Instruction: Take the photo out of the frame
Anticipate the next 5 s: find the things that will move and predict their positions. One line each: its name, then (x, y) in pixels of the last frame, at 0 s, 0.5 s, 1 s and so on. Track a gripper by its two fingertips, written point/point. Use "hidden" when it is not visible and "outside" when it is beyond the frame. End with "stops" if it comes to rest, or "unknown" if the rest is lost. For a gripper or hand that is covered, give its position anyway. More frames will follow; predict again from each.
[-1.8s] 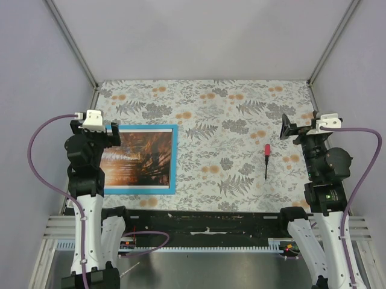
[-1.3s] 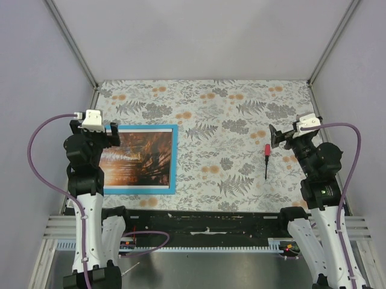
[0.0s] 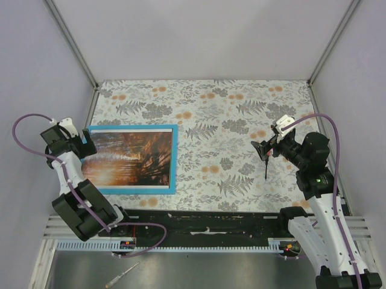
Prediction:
blue picture frame with photo: (128, 158) (128, 158) (128, 158) (128, 158) (131, 158) (145, 155) (153, 154) (154, 154) (154, 154) (155, 154) (163, 154)
robot's left gripper: (73, 155)/(93, 149) (73, 162)/(92, 154) (75, 165)/(93, 157) (76, 166)/(93, 158) (79, 165)/(96, 158) (94, 158)/(113, 155) (107, 152)/(126, 152) (124, 141)/(142, 144) (113, 133)/(132, 135) (104, 148)/(122, 147) (110, 153)/(127, 151)

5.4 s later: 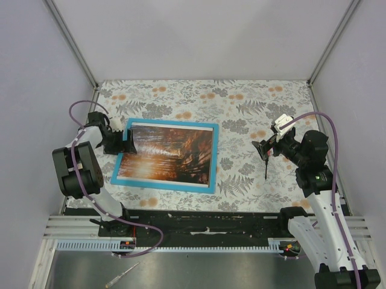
blue picture frame with photo: (168, 154) (189, 155) (193, 155) (193, 155) (193, 155) (193, 155) (193, 155) (193, 155) (195, 156) stops
robot's left gripper: (120, 154)/(136, 153) (142, 151)/(156, 152) (138, 132)/(153, 136) (130, 146)/(147, 153) (133, 143)/(149, 154) (134, 149)/(149, 163) (135, 147)/(149, 162) (136, 147)/(151, 162) (149, 150)/(159, 168) (168, 162)/(170, 183) (178, 168)/(175, 189)
robot's right gripper: (252, 141)/(270, 126) (248, 148)/(262, 131) (235, 165)/(243, 146) (226, 176)/(227, 163) (224, 192)/(222, 181) (221, 193)/(221, 185) (217, 195)/(217, 188) (216, 192)/(216, 188) (217, 190)/(217, 190) (220, 189)/(220, 189) (220, 186)/(220, 186)

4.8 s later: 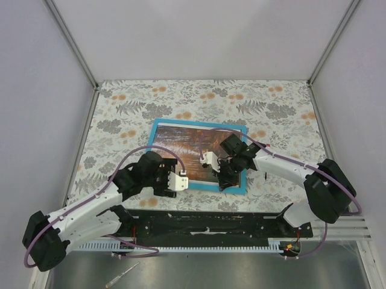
blue picture frame with photo: (196, 155) (197, 158) (197, 160) (197, 160) (197, 160) (198, 152) (204, 141) (205, 140) (205, 140) (201, 139) (196, 136)
robot's left gripper: (172, 165)/(171, 186) (179, 171)/(176, 191) (179, 173)/(176, 192) (174, 167)/(173, 187) (166, 165)/(167, 186) (166, 166)/(167, 186) (176, 165)/(174, 184) (184, 156)/(183, 175) (186, 156)/(185, 168) (185, 156)/(185, 160) (184, 151)/(184, 156)
robot's right gripper: (220, 187)/(220, 187) (220, 184)/(220, 184) (221, 185)/(221, 182) (219, 197)/(219, 188) (216, 202)/(216, 190) (214, 192)/(214, 192) (220, 173)/(220, 173) (219, 173)/(219, 173) (219, 172)/(219, 172) (220, 172)/(220, 167) (225, 165)/(227, 143)

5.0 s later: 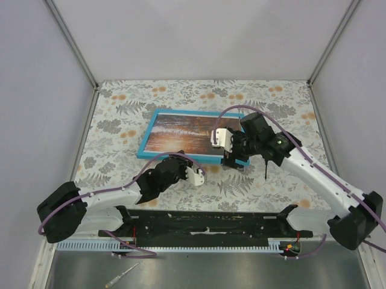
blue picture frame with photo: (196, 136) (195, 135) (192, 136) (195, 133) (193, 132) (191, 131) (187, 125) (193, 115) (206, 110) (213, 121) (214, 127)
robot's left gripper: (184, 151)/(184, 156) (184, 151)/(185, 156) (181, 153)/(181, 159) (187, 144)/(188, 150) (186, 144)/(186, 150) (181, 136)/(184, 155) (157, 113)/(170, 131) (130, 104)/(149, 118) (125, 105)/(145, 119) (127, 114)/(146, 128) (140, 131)/(155, 146)
robot's right gripper: (225, 165)/(227, 144) (228, 171)/(228, 150) (222, 163)/(224, 145) (222, 159)/(225, 139) (221, 150)/(222, 139) (219, 145)/(219, 140) (218, 136)/(219, 131) (214, 124)/(216, 119) (225, 100)/(229, 97) (247, 106)/(250, 106) (242, 136)/(245, 137)

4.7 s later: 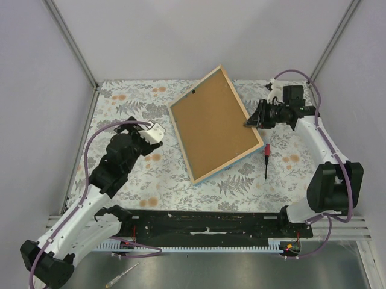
blue picture frame with photo: (215, 125) (213, 128) (210, 132) (208, 136) (207, 138) (205, 141) (202, 143) (200, 145) stops
robot's left gripper: (131, 119)/(148, 134) (142, 134)/(156, 148) (145, 136)/(158, 151) (148, 137)/(160, 151) (151, 135)/(162, 148) (151, 134)/(163, 148) (149, 135)/(161, 149) (148, 137)/(160, 150) (148, 138)/(160, 153) (135, 127)/(152, 142) (133, 144)/(150, 160)
robot's right gripper: (245, 124)/(248, 125) (243, 138)/(245, 139) (241, 141)/(243, 142) (240, 142)/(242, 143) (238, 143)/(243, 147) (235, 147)/(242, 151) (229, 154)/(238, 155) (226, 163)/(237, 161) (227, 163)/(238, 159) (251, 136)/(269, 130) (262, 143)/(281, 140)

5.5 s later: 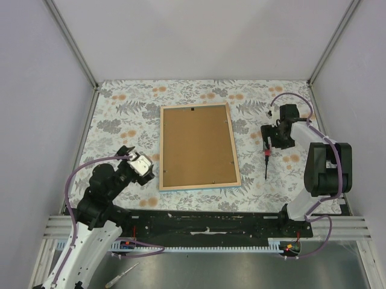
red-handled screwdriver: (267, 158) (267, 158) (268, 158) (268, 152) (271, 140) (266, 116) (254, 121) (244, 125) (236, 127) (234, 128) (233, 129)
robot's left gripper: (136, 147)/(152, 164) (137, 148)/(153, 164) (137, 149)/(153, 165) (138, 148)/(153, 164) (144, 124)/(159, 141) (190, 127)/(198, 146) (218, 135)/(221, 148) (227, 139)/(230, 150) (229, 142)/(232, 152) (230, 144)/(233, 152) (230, 148)/(230, 148)
robot's right gripper: (265, 150)/(281, 148) (264, 152)/(277, 150) (265, 152)/(268, 152) (264, 147)/(265, 147) (273, 135)/(274, 135) (269, 104)/(269, 104) (259, 113)/(259, 113) (247, 115)/(247, 115) (237, 119)/(237, 119) stops

